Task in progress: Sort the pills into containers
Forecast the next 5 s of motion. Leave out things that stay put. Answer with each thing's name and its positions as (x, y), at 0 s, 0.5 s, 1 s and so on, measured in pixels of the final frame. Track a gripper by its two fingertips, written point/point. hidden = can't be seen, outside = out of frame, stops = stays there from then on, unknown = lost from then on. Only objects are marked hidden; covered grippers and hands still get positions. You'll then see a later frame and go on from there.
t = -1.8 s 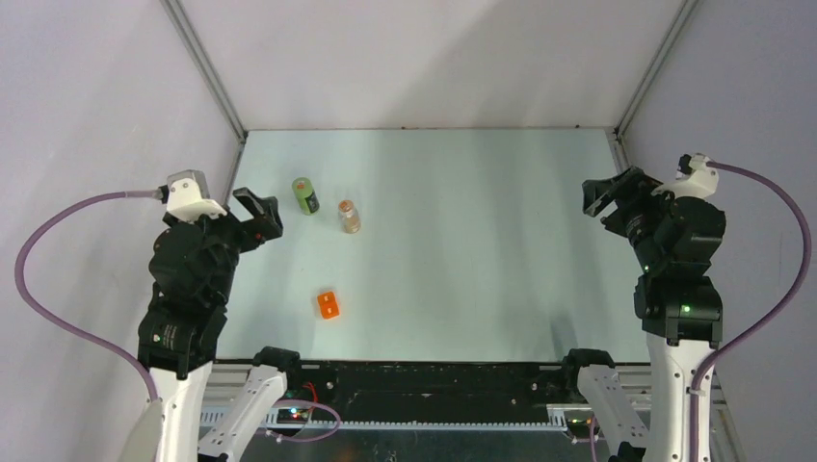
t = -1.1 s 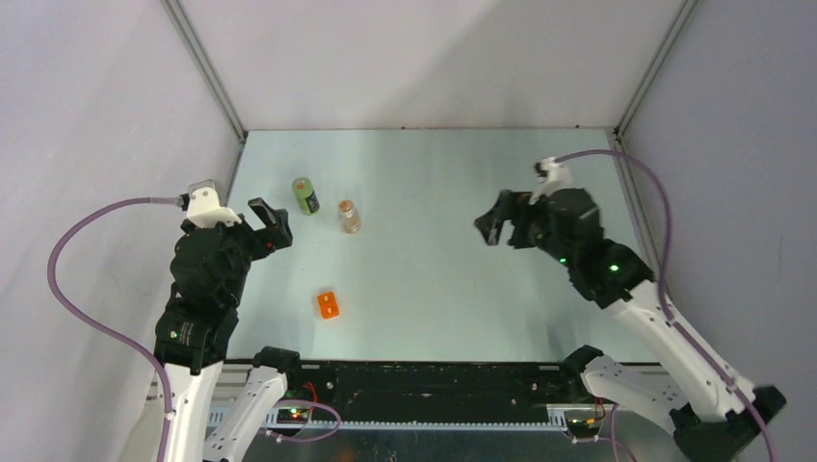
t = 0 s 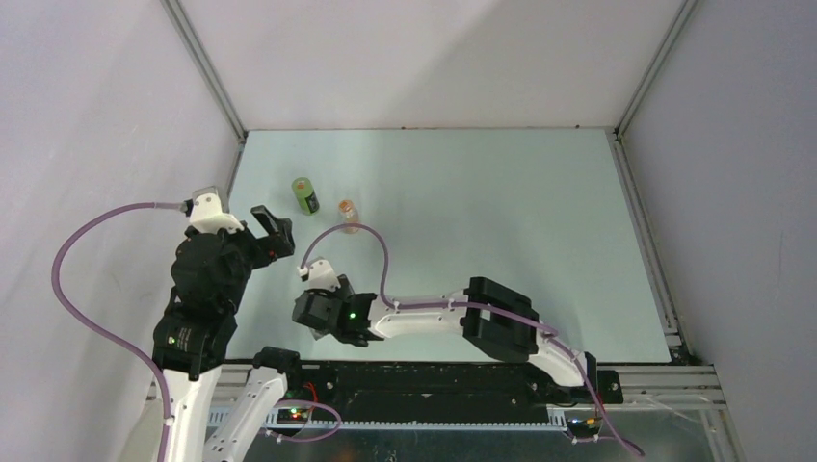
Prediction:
robot's left gripper: (247, 230)/(288, 218) (247, 230)/(288, 219) (257, 233)/(296, 221) (335, 271)/(359, 259) (375, 263)/(393, 253) (382, 258)/(392, 251) (387, 256)/(391, 253) stops
robot's right gripper: (318, 318)/(343, 304) (328, 311)/(345, 302) (352, 304)/(364, 296) (401, 289)/(413, 282) (392, 278)/(403, 269) (388, 273)/(399, 265) (386, 278)/(401, 268) (381, 279)/(401, 265) (384, 273)/(396, 266) (388, 278)/(397, 270) (403, 261)/(418, 254)

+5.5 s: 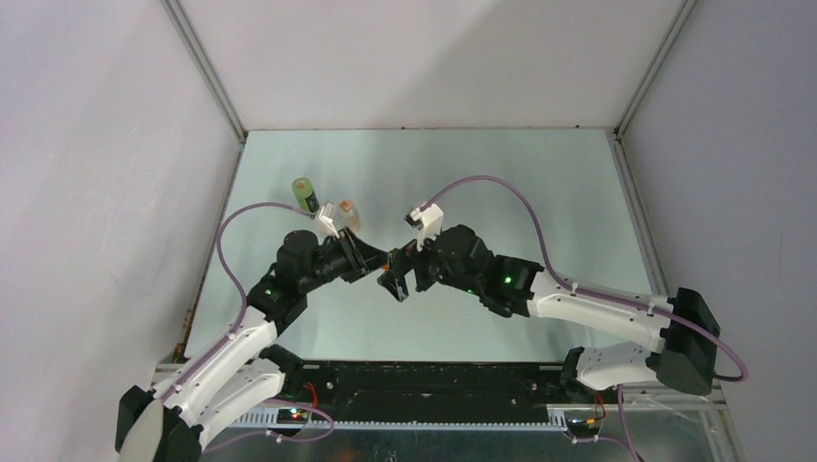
orange pill box: (391, 265) (396, 266) (400, 265) (402, 259) (403, 260) (413, 254) (431, 264) (439, 272) stops
robot's left gripper: (389, 259)/(393, 257) (387, 259)/(391, 257) (389, 258)/(393, 256) (392, 250)/(396, 249) (393, 251)/(397, 250) (380, 251)/(400, 241) (339, 246)/(364, 231) (321, 249)/(348, 232) (304, 249)/(332, 231) (292, 255)/(321, 235) (291, 256)/(321, 237)
robot's right gripper: (380, 278)/(408, 257) (403, 261)/(426, 247) (411, 257)/(431, 245) (412, 261)/(419, 256) (413, 253)/(415, 252) (424, 249)/(424, 249) (443, 266)/(443, 266) (444, 268)/(458, 265) (393, 230)/(420, 220) (344, 229)/(372, 218) (337, 215)/(353, 209)

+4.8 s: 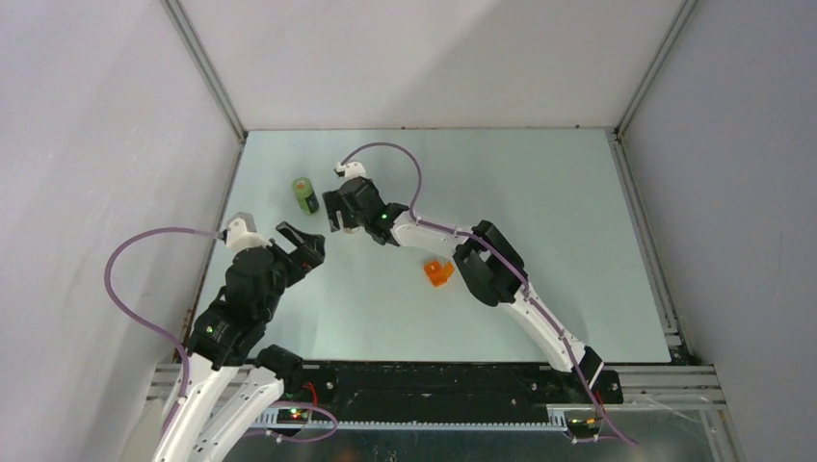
clear pill bottle: (349, 217) (364, 227) (412, 225) (425, 243) (424, 240) (423, 234) (426, 233) (430, 232) (430, 238) (427, 236) (426, 233)
robot's left gripper: (292, 256)/(321, 236) (305, 249)/(334, 233) (376, 233)/(402, 239) (419, 244)/(434, 273) (428, 237)/(437, 249) (423, 236)/(434, 249) (423, 234)/(435, 246) (429, 238)/(440, 250) (431, 242)/(440, 256) (429, 238)/(439, 251) (428, 234)/(439, 246)
robot's right gripper: (331, 217)/(357, 208) (350, 222)/(367, 216) (402, 205)/(420, 202) (413, 234)/(430, 233) (406, 228)/(423, 228) (408, 214)/(434, 214) (423, 218)/(442, 219) (441, 218)/(441, 218) (430, 216)/(453, 206) (425, 215)/(439, 211) (428, 214)/(440, 210)

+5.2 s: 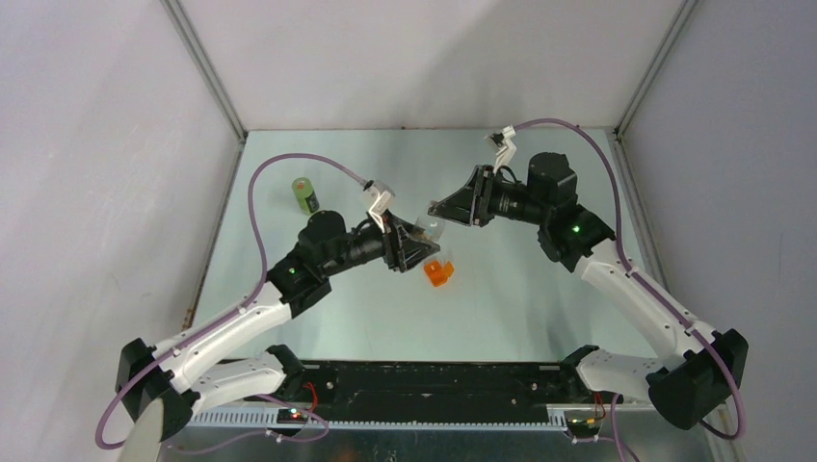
clear pill bottle: (426, 231) (435, 249) (428, 237) (421, 225) (421, 223) (426, 233) (432, 246) (428, 233) (428, 233) (435, 239) (433, 239)
small bottle cap: (434, 208) (444, 231) (437, 217) (430, 203) (429, 202) (434, 214) (442, 229) (437, 213) (439, 211) (447, 220) (444, 219)
robot's left gripper: (428, 234)/(439, 246) (437, 252)/(443, 267) (429, 237)/(438, 251) (420, 227)/(432, 239) (420, 226)/(432, 238) (423, 230)/(434, 243) (433, 255)/(438, 272) (429, 237)/(438, 251) (430, 234)/(440, 248) (440, 249)/(443, 267) (435, 241)/(442, 257)
robot's right gripper: (433, 208)/(437, 207) (443, 238)/(443, 228) (429, 218)/(447, 200) (424, 208)/(436, 208) (421, 205)/(435, 205) (425, 206)/(432, 203) (440, 256)/(440, 227) (429, 214)/(449, 213) (436, 212)/(445, 211) (448, 241)/(450, 221) (432, 220)/(448, 209)

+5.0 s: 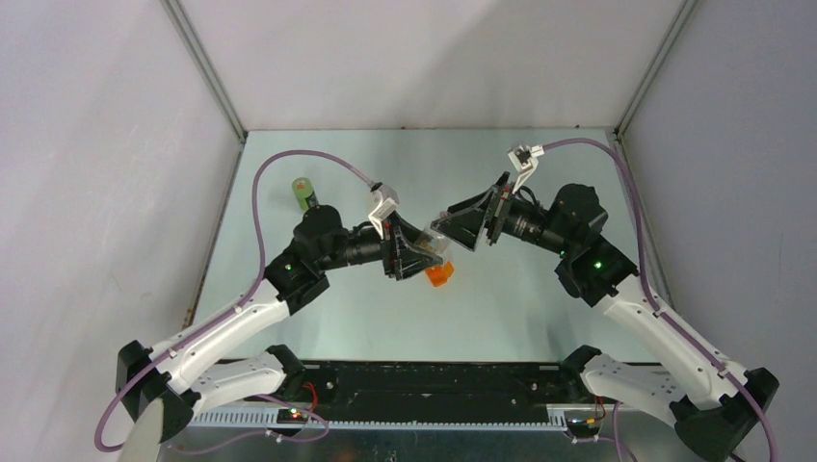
clear pill bottle: (433, 239) (430, 235) (430, 235) (432, 237) (434, 240) (438, 248) (434, 260) (432, 268) (429, 273) hidden hidden
small bottle cap: (444, 219) (440, 215) (440, 215) (442, 217) (447, 220) (465, 221) hidden hidden hidden (499, 268) (499, 268)
robot's left gripper: (435, 242)/(442, 258) (431, 237)/(440, 252) (435, 249)/(441, 266) (434, 246)/(440, 262) (434, 244)/(441, 260) (435, 254)/(439, 272) (420, 263)/(430, 277) (416, 278)/(426, 293) (413, 282)/(423, 297) (412, 283)/(422, 298) (408, 274)/(418, 289)
robot's right gripper: (433, 221)/(448, 208) (434, 218)/(442, 217) (442, 239)/(446, 228) (439, 227)/(453, 213) (439, 225)/(445, 220) (459, 232)/(462, 219) (486, 213)/(499, 212) (498, 261)/(512, 263) (491, 266)/(514, 268) (491, 262)/(519, 266) (496, 260)/(525, 266)

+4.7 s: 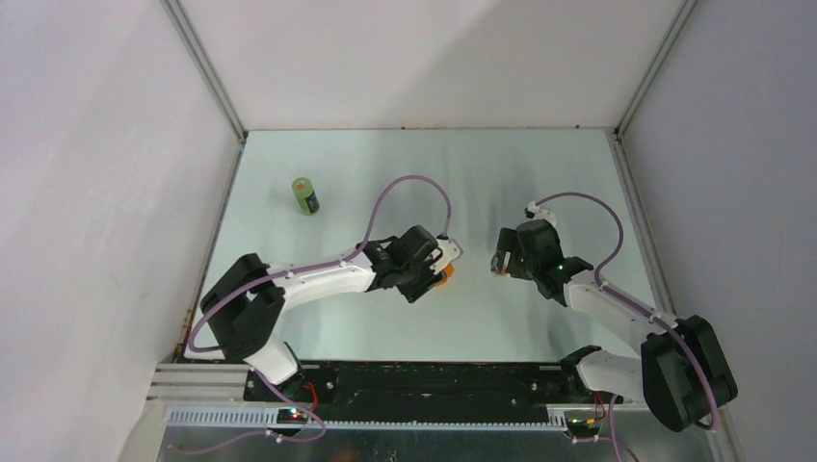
robot's left gripper: (412, 277)/(422, 293) (406, 272)/(416, 288) (409, 273)/(417, 289) (410, 273)/(418, 289) (409, 273)/(417, 290) (410, 275)/(417, 292) (410, 274)/(417, 291) (409, 273)/(415, 291) (406, 272)/(413, 290) (404, 262)/(415, 278) (395, 228)/(412, 242)

